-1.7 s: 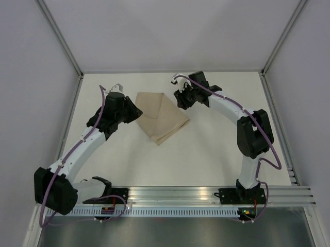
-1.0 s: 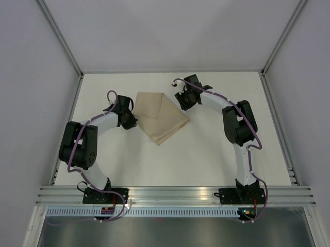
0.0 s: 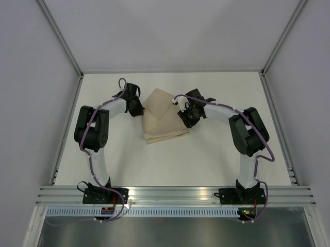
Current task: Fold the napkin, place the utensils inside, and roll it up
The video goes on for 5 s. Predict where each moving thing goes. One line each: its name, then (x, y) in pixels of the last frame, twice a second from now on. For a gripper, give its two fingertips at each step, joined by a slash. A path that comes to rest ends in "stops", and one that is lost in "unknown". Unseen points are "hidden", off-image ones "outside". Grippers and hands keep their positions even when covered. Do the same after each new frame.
beige cloth napkin: (163, 118) (165, 119) (167, 120) (167, 120) (167, 120) (167, 120) (167, 120) (171, 122) (177, 126) (185, 130) (189, 132)
robot's left gripper: (143, 114)/(143, 114) (152, 112)/(152, 112) (133, 95)/(140, 92) (125, 88)/(133, 86) (121, 87)/(131, 84) (124, 88)/(134, 87) (130, 91)/(139, 90) (142, 98)/(151, 100) (146, 110)/(154, 115) (164, 125)/(169, 133) (178, 138)/(181, 147)
robot's right gripper: (186, 126)/(189, 124) (185, 134)/(188, 131) (187, 124)/(193, 116) (170, 136)/(173, 126) (165, 146)/(167, 135) (163, 143)/(164, 136) (164, 139)/(164, 137) (169, 140)/(169, 139) (178, 144)/(178, 143) (183, 149)/(183, 148) (185, 151)/(185, 150)

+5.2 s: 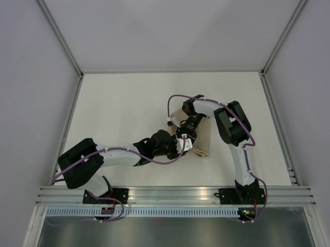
robot's left gripper: (181, 142)/(184, 151) (184, 144)/(186, 153) (187, 150)/(187, 151) (189, 150)/(189, 150) (190, 149)/(190, 149) (190, 148)/(190, 148) (190, 149)/(190, 149) (190, 149)/(190, 149) (190, 149)/(190, 149) (188, 139)/(190, 139) (173, 117)/(176, 117)
robot's right gripper: (186, 151)/(186, 150) (187, 152)/(187, 151) (190, 151)/(190, 151) (192, 147)/(193, 145) (204, 125)/(207, 122) (208, 136)/(211, 129) (197, 149)/(198, 139) (194, 153)/(193, 142) (192, 149)/(192, 145) stops

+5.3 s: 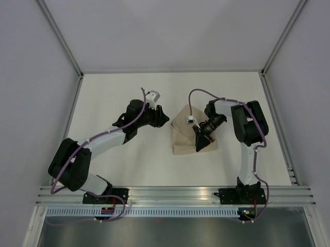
beige cloth napkin: (193, 133) (195, 134) (196, 134) (196, 134) (199, 133) (200, 134) (197, 133) (195, 132) stops
robot's left gripper: (164, 116)/(169, 118) (187, 137)/(191, 145) (195, 149)/(196, 157) (198, 151)/(198, 153) (199, 151)/(200, 153) (199, 150)/(199, 152) (196, 148)/(197, 149) (195, 148)/(196, 148) (195, 148)/(196, 149) (191, 142)/(194, 142) (178, 126)/(181, 127)
robot's right gripper: (196, 151)/(196, 149) (198, 153)/(198, 152) (198, 153)/(198, 152) (199, 153)/(199, 153) (201, 151)/(200, 148) (204, 122)/(207, 118) (217, 130)/(221, 123) (202, 153)/(203, 142) (197, 151)/(197, 143) (196, 146)/(196, 145) (196, 145)/(196, 143)

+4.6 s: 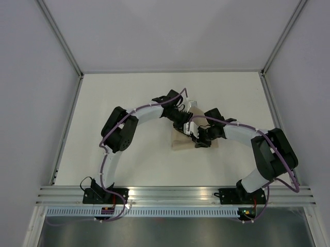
beige cloth napkin: (193, 131) (194, 130) (195, 130) (195, 130) (196, 130) (197, 130) (197, 132) (195, 135) (192, 135) (190, 136) (189, 137)
robot's left gripper: (190, 136)/(193, 137) (175, 127)/(178, 128) (187, 134)/(191, 140) (193, 138)/(195, 145) (194, 140)/(195, 144) (196, 142)/(197, 145) (197, 142)/(197, 144) (194, 146)/(194, 147) (194, 146)/(194, 146) (192, 146)/(193, 147) (191, 147)/(192, 147)
robot's right gripper: (196, 146)/(196, 144) (196, 145)/(196, 143) (196, 144)/(196, 143) (196, 144)/(196, 143) (196, 144)/(196, 143) (198, 144)/(198, 142) (203, 134)/(205, 128) (208, 135)/(211, 126) (202, 148)/(204, 136) (197, 151)/(198, 139) (197, 146)/(197, 142)

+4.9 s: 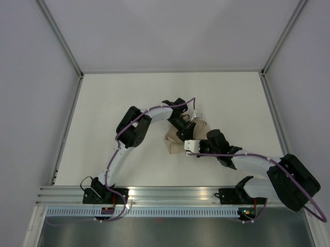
beige cloth napkin: (189, 137) (189, 134) (187, 132) (187, 130) (188, 129) (188, 129) (189, 129) (191, 129) (192, 130) (191, 131) (190, 134)
robot's left gripper: (191, 147)/(192, 147) (189, 143)/(191, 144) (177, 128)/(180, 129) (165, 122)/(169, 124) (186, 132)/(189, 138) (187, 136)/(190, 145) (188, 138)/(189, 140) (191, 140)/(192, 142) (193, 140)/(193, 142) (193, 140)/(193, 141) (192, 144)/(192, 145)
robot's right gripper: (197, 146)/(197, 143) (195, 146)/(195, 143) (194, 144)/(194, 141) (193, 141)/(193, 139) (193, 140)/(193, 139) (193, 140)/(193, 139) (193, 140)/(193, 139) (194, 141)/(195, 136) (197, 132)/(199, 125) (211, 110)/(215, 105) (204, 143)/(208, 131)

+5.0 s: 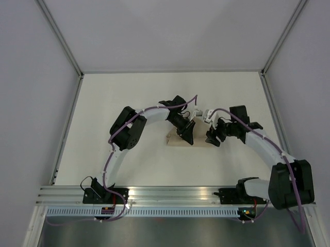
robot's left gripper: (192, 144)/(192, 145) (191, 147)/(192, 147) (190, 147)/(192, 147) (186, 140)/(188, 140) (175, 122)/(179, 124) (170, 127)/(176, 132) (186, 135)/(189, 144) (188, 137)/(190, 145) (188, 141)/(189, 144) (190, 140)/(190, 143) (190, 137)/(191, 140)
robot's right gripper: (205, 141)/(209, 129) (193, 154)/(193, 141) (193, 148)/(193, 143) (191, 147)/(191, 143) (191, 144)/(191, 141) (191, 143)/(191, 141) (191, 143)/(191, 141) (191, 144)/(191, 142) (191, 145)/(191, 141) (198, 128)/(198, 122) (212, 127)/(213, 120)

